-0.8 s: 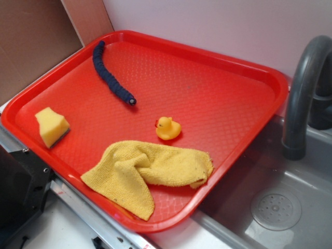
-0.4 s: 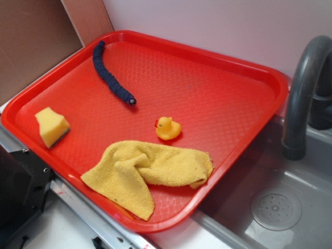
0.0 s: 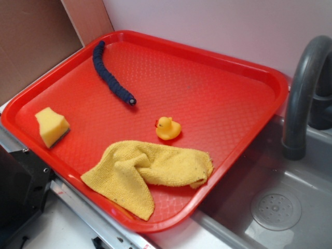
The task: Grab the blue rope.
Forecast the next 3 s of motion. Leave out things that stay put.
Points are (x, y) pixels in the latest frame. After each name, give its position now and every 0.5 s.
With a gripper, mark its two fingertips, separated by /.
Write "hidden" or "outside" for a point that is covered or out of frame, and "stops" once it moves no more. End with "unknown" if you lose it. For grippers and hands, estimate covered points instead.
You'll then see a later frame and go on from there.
blue rope: (107, 77) (107, 77) (107, 77) (107, 77) (108, 78) (109, 73) (110, 70)
robot's right gripper: outside (38, 30)/(80, 11) (90, 66)/(127, 50) (101, 96)/(135, 84) (110, 99)/(139, 87) (111, 97)/(126, 91) (111, 60)/(125, 59)

